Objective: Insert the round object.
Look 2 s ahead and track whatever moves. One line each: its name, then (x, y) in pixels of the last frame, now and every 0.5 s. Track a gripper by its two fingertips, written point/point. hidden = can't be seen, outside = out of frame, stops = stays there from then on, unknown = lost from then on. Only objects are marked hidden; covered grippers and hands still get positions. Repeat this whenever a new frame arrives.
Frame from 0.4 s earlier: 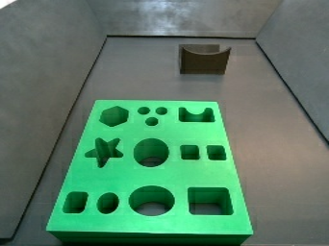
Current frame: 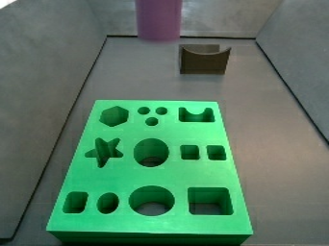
purple cylinder: (159, 0) (156, 48) (154, 101) (149, 128) (150, 142)
robot gripper: outside (130, 57)/(182, 61) (130, 108)/(177, 109) (127, 135)/(171, 135) (129, 149)/(171, 150)

